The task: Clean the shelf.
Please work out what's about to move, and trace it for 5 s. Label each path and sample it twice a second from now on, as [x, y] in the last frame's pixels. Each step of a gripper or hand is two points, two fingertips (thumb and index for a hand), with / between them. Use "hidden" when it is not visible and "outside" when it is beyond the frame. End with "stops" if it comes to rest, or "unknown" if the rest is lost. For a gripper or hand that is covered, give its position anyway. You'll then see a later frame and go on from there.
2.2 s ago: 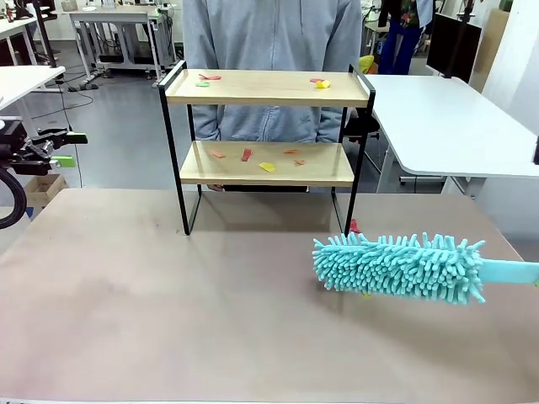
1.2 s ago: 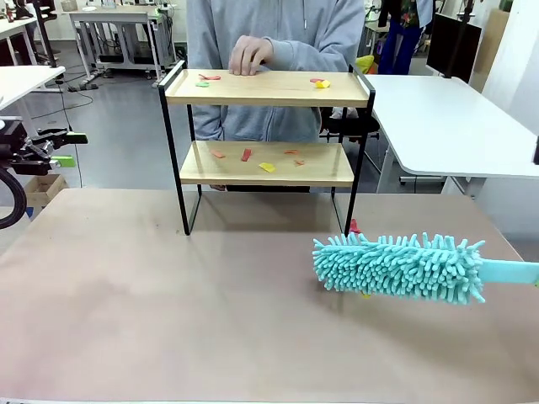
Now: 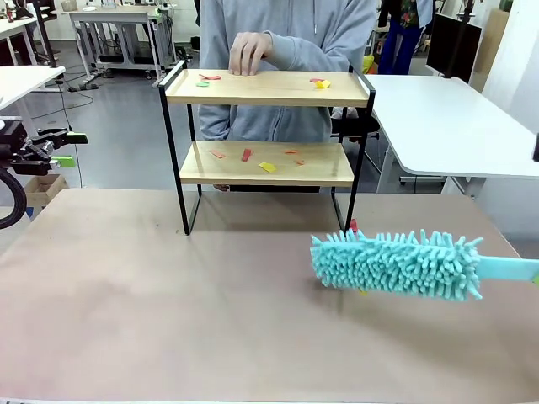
turquoise microfiber duster: [429, 265] [371, 176] [318, 97] [291, 70] [282, 67] [240, 40] [207, 20] [209, 27] [211, 34] [200, 44] [185, 49]
yellow paper scrap: [363, 290] [294, 202] [234, 123] [219, 92] [219, 95] hidden hidden hidden hidden hidden hidden
robot's right gripper: outside [488, 207]/[487, 209] [390, 122]/[386, 121] [361, 106]/[356, 105] [348, 98]/[343, 96] [266, 47]/[259, 45] [224, 45]/[216, 43] [211, 59]/[202, 58] [216, 64]/[208, 63] [203, 69]/[196, 69] [182, 72]/[174, 71]

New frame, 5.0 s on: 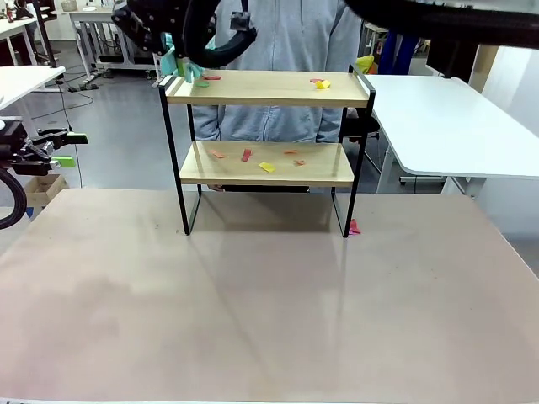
turquoise microfiber duster: [185, 49] [184, 61] [184, 62] [191, 63] [226, 63] [278, 68] [325, 69] [352, 68] [370, 66] [371, 64] [372, 56]
red paper scrap: [210, 77] hidden hidden hidden [251, 80] [286, 82] hidden hidden hidden hidden hidden
yellow paper scrap: [323, 84] [323, 84] [323, 84] [323, 84] [323, 84] hidden hidden hidden [355, 141] [347, 163] [347, 163]
robot's right gripper: [182, 72]/[174, 71] [177, 91]/[169, 90] [177, 93]/[170, 92] [181, 94]/[174, 93] [224, 84]/[217, 83] [278, 99]/[270, 97] [333, 101]/[325, 100] [382, 100]/[374, 99] [387, 88]/[379, 87] [391, 88]/[383, 86] [411, 67]/[402, 66]

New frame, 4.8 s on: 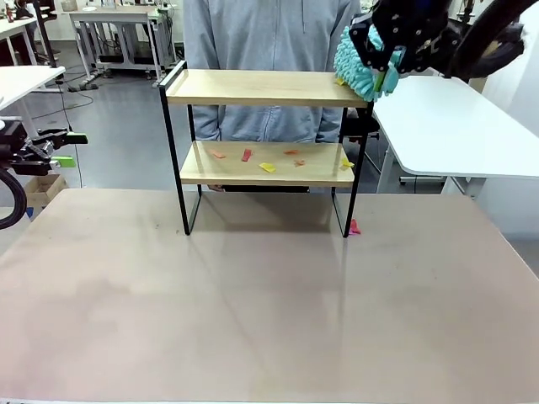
turquoise microfiber duster: [371, 63] [374, 46] [378, 29] [379, 105] [379, 205] [399, 252] [403, 258] stops
yellow paper scrap: [340, 81] [346, 79] [352, 77] stops
hand on the left: [224, 180]/[222, 189] [224, 180]/[222, 189] [224, 180]/[222, 189] [224, 180]/[222, 189] [224, 180]/[222, 189] [224, 180]/[222, 189] [224, 180]/[222, 189] [237, 167]/[235, 176] [270, 133]/[267, 141] [294, 136]/[288, 143] [299, 139]/[292, 146]
robot's right gripper: [389, 88]/[381, 87] [455, 42]/[445, 40] [444, 38]/[436, 35] [462, 106]/[457, 106] [482, 216]/[479, 218] [508, 272]/[506, 275] stops

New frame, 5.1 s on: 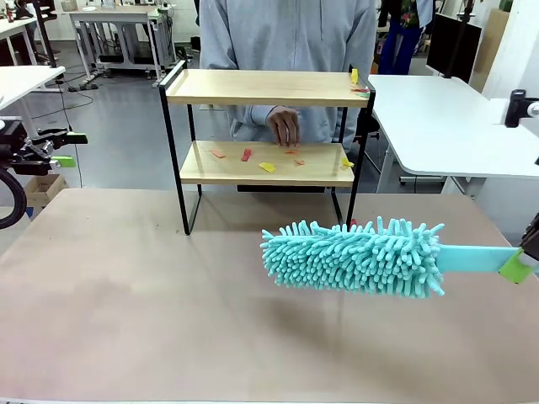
turquoise microfiber duster: [403, 258] [401, 257] [331, 200] [288, 169] [282, 167] [254, 153] [239, 144] [225, 135] [216, 137] [212, 145] [208, 154]
hand on the left: [299, 139]/[292, 146] [299, 140]/[292, 147] [283, 127]/[279, 136] outside outside outside outside outside outside outside outside
robot's right gripper: [508, 273]/[506, 277] [505, 272]/[503, 276] [404, 226]/[399, 227] [334, 194]/[328, 194] [340, 199]/[334, 199] [287, 182]/[280, 182] [253, 171]/[246, 170] [230, 158]/[223, 157] [196, 169]/[190, 168] [192, 180]/[186, 179] [193, 186]/[187, 185]

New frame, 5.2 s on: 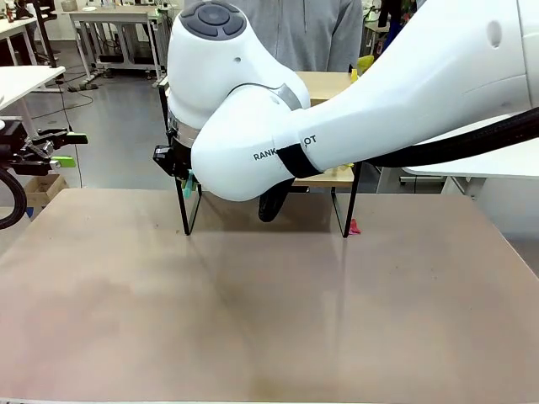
turquoise microfiber duster: [206, 157] [245, 159] [283, 161] [331, 163] [347, 162] [341, 159] [334, 156] [349, 181] [378, 224] [400, 249] [416, 261]
yellow paper scrap: [347, 163] hidden hidden [353, 221] [353, 221] [353, 221] [353, 221] hidden hidden hidden hidden
robot's right gripper: [193, 186]/[187, 185] [223, 185]/[217, 183] [287, 200]/[281, 198] [346, 208]/[339, 206] [356, 200]/[350, 198] [355, 191]/[348, 189] [357, 186]/[350, 185] [372, 208]/[365, 207] [441, 247]/[437, 248] [510, 275]/[508, 277] [536, 278]/[535, 280]

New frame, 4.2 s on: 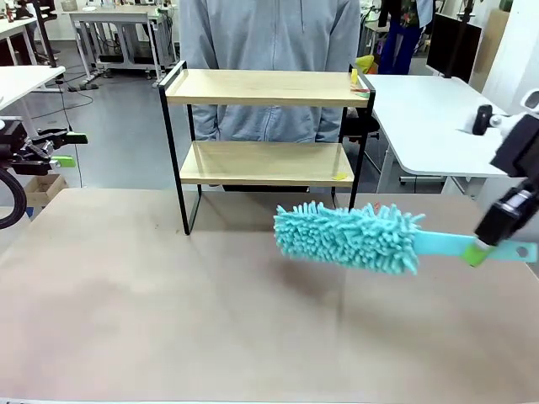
turquoise microfiber duster: [390, 242] [406, 253] [422, 265] [425, 268] [423, 255] [401, 215] [376, 199] [352, 183] stops
robot's left gripper: [76, 163]/[87, 140] [76, 163]/[87, 140] [76, 163]/[87, 140] [76, 163]/[87, 140] [80, 173]/[93, 150] [110, 210]/[120, 182] [116, 193]/[118, 167] [143, 192]/[143, 173] [138, 189]/[138, 170] [160, 194]/[160, 174] [205, 202]/[203, 182]
robot's right gripper: [467, 259]/[464, 261] [530, 279]/[529, 282] [534, 280]/[533, 282] [534, 280]/[532, 283] [528, 271]/[527, 273] [487, 225]/[488, 228] [452, 202]/[454, 205] [439, 187]/[442, 191] stops

